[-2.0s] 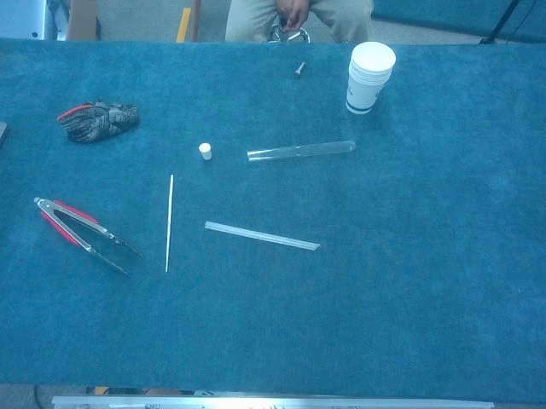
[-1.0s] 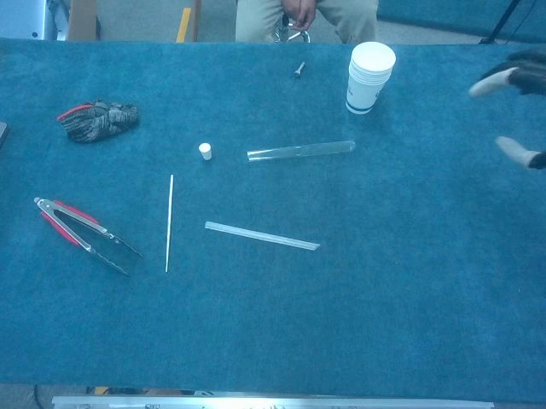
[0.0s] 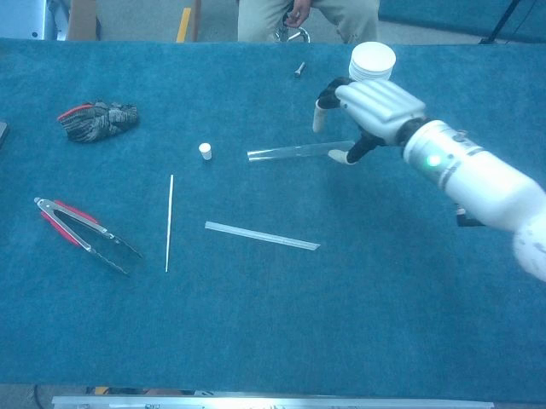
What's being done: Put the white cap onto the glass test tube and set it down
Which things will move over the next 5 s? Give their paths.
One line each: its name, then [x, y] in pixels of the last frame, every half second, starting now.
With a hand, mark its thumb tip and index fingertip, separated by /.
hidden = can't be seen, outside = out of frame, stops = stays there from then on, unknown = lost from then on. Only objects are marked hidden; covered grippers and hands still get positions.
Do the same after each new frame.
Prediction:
glass test tube: [301, 152] [301, 152] [301, 152] [301, 152] [302, 153] [301, 148] [299, 125] [306, 94] [317, 82] [324, 82] [329, 86]
left robot hand: outside outside outside outside outside outside outside [9, 147]/[32, 104] [86, 149]/[106, 123] [133, 145]/[148, 123] [160, 144]/[173, 124]
right robot hand: [331, 153]/[317, 130] [302, 151]/[290, 130] [292, 158]/[281, 139] [301, 158]/[291, 140] [298, 161]/[290, 147] [296, 157]/[290, 144] [293, 135]/[286, 121] [302, 104]/[295, 87] [316, 93]/[307, 75] [324, 93]/[316, 76] [330, 97]/[322, 80]

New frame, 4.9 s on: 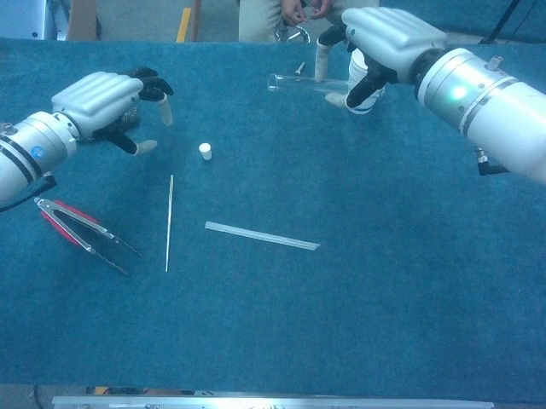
glass test tube: [327, 86] [337, 85] [345, 86] [352, 88] [355, 88] [357, 88] [359, 88] [350, 101] [310, 119] [277, 119] [254, 114]
white cap: [206, 152] [206, 152] [206, 152] [206, 152] [206, 152] [206, 153] [206, 147] [171, 120] [120, 84] [101, 63] [100, 51]
left robot hand: [154, 143]/[169, 123] [181, 149]/[190, 130] [196, 155]/[205, 137] [200, 157]/[208, 140] [200, 157]/[207, 142] [202, 158]/[208, 147] [202, 152]/[208, 141] [165, 126]/[174, 115] [113, 90]/[123, 77] [94, 69]/[105, 56] [93, 56]/[105, 44]
right robot hand: [328, 97]/[320, 80] [338, 97]/[330, 80] [346, 97]/[339, 80] [353, 99]/[346, 81] [356, 99]/[348, 81] [358, 99]/[351, 82] [359, 99]/[352, 82] [351, 111]/[344, 95] [311, 129]/[305, 114] [278, 129]/[273, 114] [254, 124]/[251, 108]

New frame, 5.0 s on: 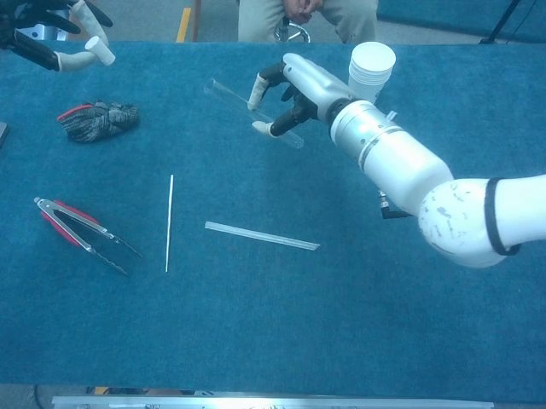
glass test tube: [254, 114] [238, 109] [223, 108] [217, 108] [213, 107] [210, 107] [210, 106] [210, 105] [212, 104] [232, 106] [252, 131]
white cap: [100, 51] [115, 50] [130, 52] [141, 55] [151, 58] [158, 60] [164, 63] [167, 65] [162, 62] [167, 94] [191, 138]
left robot hand: [93, 56]/[105, 44] [110, 56]/[119, 43] [125, 58]/[134, 45] [136, 61]/[144, 47] [147, 64]/[154, 50] [154, 66]/[161, 53] [160, 69]/[167, 55] [164, 72]/[171, 57] [157, 68]/[170, 41] [136, 65]/[153, 32] [100, 59]/[119, 18]
right robot hand: [254, 124]/[251, 108] [238, 119]/[235, 102] [223, 119]/[221, 102] [217, 118]/[216, 102] [212, 117]/[212, 101] [209, 117]/[209, 101] [208, 115]/[208, 99] [207, 112]/[206, 97] [208, 112]/[208, 97] [229, 114]/[227, 99] [249, 140]/[245, 126]

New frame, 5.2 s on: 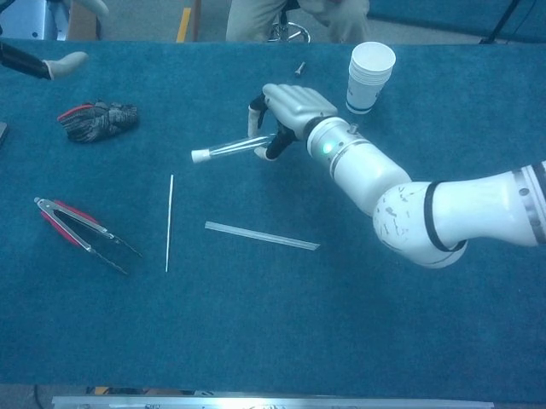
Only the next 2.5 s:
glass test tube: [259, 141] [258, 168] stops
white cap: [200, 156] [202, 185] stops
left robot hand: [85, 56]/[106, 13] [75, 62]/[95, 18] [76, 66]/[95, 23] [58, 66]/[74, 24] [21, 67]/[34, 20] outside
right robot hand: [257, 151]/[253, 136] [251, 177]/[247, 164] [254, 176]/[246, 160] [278, 147]/[263, 118] [391, 105]/[375, 71] [478, 96]/[462, 58]

